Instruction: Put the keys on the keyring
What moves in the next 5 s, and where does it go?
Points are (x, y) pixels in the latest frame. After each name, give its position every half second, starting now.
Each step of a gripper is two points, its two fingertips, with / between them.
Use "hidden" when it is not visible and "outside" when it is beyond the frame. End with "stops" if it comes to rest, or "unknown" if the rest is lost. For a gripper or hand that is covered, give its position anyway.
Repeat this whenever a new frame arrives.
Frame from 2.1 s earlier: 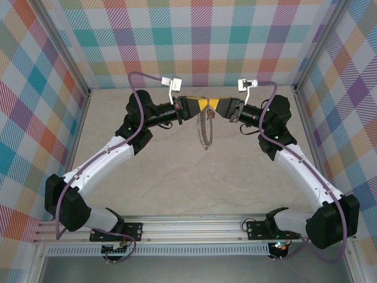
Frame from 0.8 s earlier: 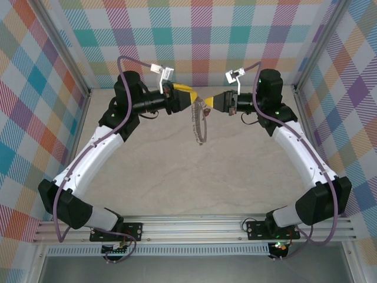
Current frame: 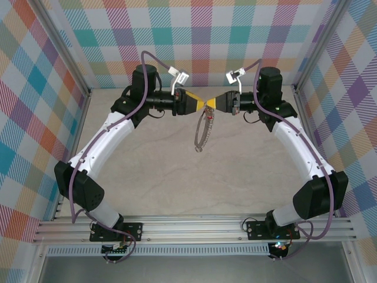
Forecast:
grey metal keyring plate with small rings: (204, 127) (202, 122) (214, 148) (219, 159) (219, 159) (219, 159) (187, 156) (183, 155) stops
key with red tag: (209, 115) (210, 116) (232, 144) (240, 155) hidden hidden (211, 162) (206, 163) (206, 163) (205, 163) (200, 164)
robot's left gripper: (201, 101)/(203, 104) (202, 103)/(204, 105) (203, 109)/(204, 110) (192, 115)/(196, 117) (198, 126)/(203, 128) (200, 130)/(205, 132) (201, 130)/(206, 132) (196, 127)/(202, 128) (185, 122)/(192, 123) (183, 124)/(190, 125) (182, 125)/(189, 126)
robot's right gripper: (208, 103)/(208, 103) (207, 103)/(207, 103) (207, 109)/(207, 109) (219, 131)/(227, 136) (232, 149)/(242, 155) (232, 156)/(240, 162) (204, 155)/(211, 159) (212, 154)/(216, 155) (203, 159)/(210, 160) (197, 157)/(203, 158) (198, 159)/(202, 160)

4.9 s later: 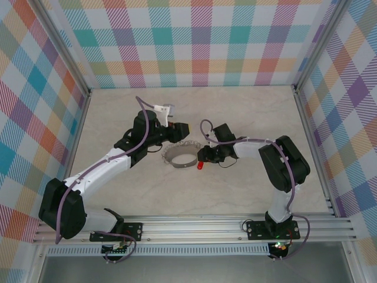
grey metal keyring plate with small rings: (183, 154) (183, 154) (183, 153) (182, 153) (182, 153) (182, 152) (185, 152) (186, 152) (187, 151) stops
key with red tag: (200, 165) (198, 163) (196, 161) (197, 160) (200, 158) (200, 152) (202, 150) stops
robot's left gripper: (182, 125)/(189, 126) (182, 125)/(189, 126) (182, 125)/(188, 126) (182, 125)/(188, 126) (181, 125)/(188, 125) (180, 124)/(187, 124) (184, 130)/(189, 131) (190, 147)/(194, 148) (193, 149)/(198, 152) (197, 147)/(202, 149) (203, 147)/(203, 147)
robot's right gripper: (198, 159)/(202, 160) (199, 160)/(202, 160) (199, 160)/(202, 160) (200, 160)/(201, 160) (201, 157)/(201, 157) (200, 151)/(201, 151) (202, 147)/(202, 147) stops

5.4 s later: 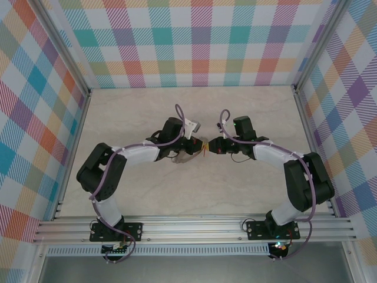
grey metal keyring plate with small rings: (191, 150) (193, 151) (194, 152) (195, 153) (196, 155) (196, 155) (197, 156) (197, 157) (196, 163) (198, 157) (198, 159)
key with red tag: (204, 151) (205, 149) (205, 150) (208, 153) (211, 157) (212, 157) (212, 158) (214, 158) stops
robot's left gripper: (203, 144)/(203, 144) (203, 131)/(203, 131) (199, 137)/(204, 140) (202, 144)/(206, 147) (205, 148)/(209, 151) (204, 151)/(208, 154) (207, 153)/(211, 157) (212, 156)/(213, 156) (212, 155)/(212, 155) (211, 144)/(211, 144) (209, 144)/(212, 147)
robot's right gripper: (206, 147)/(207, 147) (208, 145)/(208, 145) (209, 147)/(209, 147) (210, 150)/(210, 150) (211, 153)/(212, 153) (213, 153)/(213, 153) (213, 153)/(213, 153) (214, 155)/(214, 155) stops

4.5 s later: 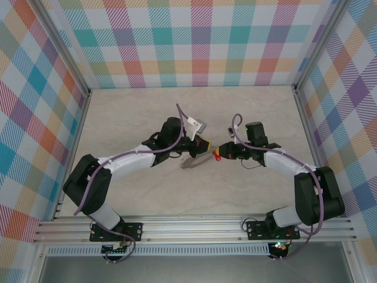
grey metal keyring plate with small rings: (198, 157) (198, 159) (198, 162) (198, 165) (198, 165) (198, 165) (199, 163) (199, 163) (200, 162) (202, 159) (214, 151)
key with red tag: (217, 156) (217, 156) (218, 162) (219, 167) (219, 167) (220, 167) (222, 167) (223, 167) (222, 167) (218, 156) (220, 144)
robot's left gripper: (211, 144)/(211, 144) (209, 144)/(212, 147) (206, 154)/(209, 157) (209, 160)/(212, 163) (210, 163)/(213, 166) (213, 162)/(216, 165) (215, 162)/(216, 163) (215, 162)/(216, 164) (217, 162)/(217, 162) (215, 151)/(215, 151) (215, 142)/(215, 142)
robot's right gripper: (216, 152)/(217, 152) (216, 153)/(217, 153) (217, 163)/(217, 163) (217, 164)/(217, 164) (217, 164)/(217, 164) (217, 164)/(217, 164) (218, 164)/(218, 164) (218, 164)/(218, 164) (218, 163)/(218, 163) (219, 152)/(219, 152) (219, 143)/(220, 143)

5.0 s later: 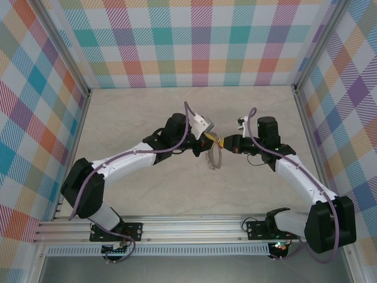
grey metal keyring plate with small rings: (214, 151) (215, 147) (216, 143) (213, 143) (213, 141) (210, 134) (211, 134) (211, 139) (211, 142) stops
key with red tag: (220, 144) (221, 140) (221, 136) (220, 135) (218, 135) (220, 133) (219, 129) (223, 134) (224, 138) (222, 138) (220, 137)
robot's left gripper: (215, 141)/(215, 141) (216, 135)/(216, 135) (214, 129)/(214, 129) (214, 128)/(214, 128) (214, 129)/(214, 129) (214, 127)/(214, 127) (207, 117)/(211, 124) (204, 115)/(206, 120) (210, 123)/(211, 127) (215, 125)/(216, 128) (219, 126)/(219, 128)
robot's right gripper: (220, 143)/(220, 143) (220, 141)/(223, 142) (229, 127)/(232, 126) (222, 126)/(225, 126) (218, 129)/(220, 129) (215, 128)/(216, 128) (217, 124)/(217, 124) (219, 127)/(220, 127) (219, 130)/(219, 130) stops

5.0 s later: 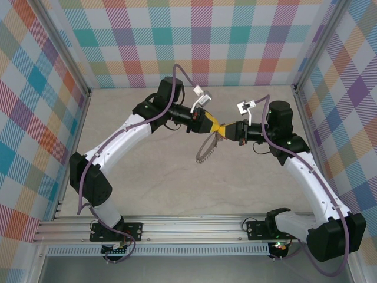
grey metal keyring plate with small rings: (210, 144) (211, 140) (212, 136) (213, 132) (211, 130) (209, 128) (210, 129) (213, 128) (212, 128) (212, 127) (214, 126)
key with red tag: (220, 137) (220, 131) (220, 125) (220, 121) (218, 121) (217, 120) (218, 121) (217, 120) stops
robot's left gripper: (219, 126)/(219, 128) (219, 127)/(219, 127) (218, 116)/(218, 116) (218, 110)/(218, 110) (218, 109)/(218, 109) (218, 110)/(218, 110) (217, 111)/(217, 111) (216, 107)/(216, 107) stops
robot's right gripper: (218, 130)/(218, 130) (218, 130)/(219, 129) (225, 127)/(228, 124) (222, 122)/(225, 119) (218, 121)/(218, 121) (218, 126)/(218, 126) (210, 128)/(210, 127) (226, 127)/(228, 125) (223, 110)/(224, 109) (219, 109)/(220, 108) (217, 108)/(217, 108)

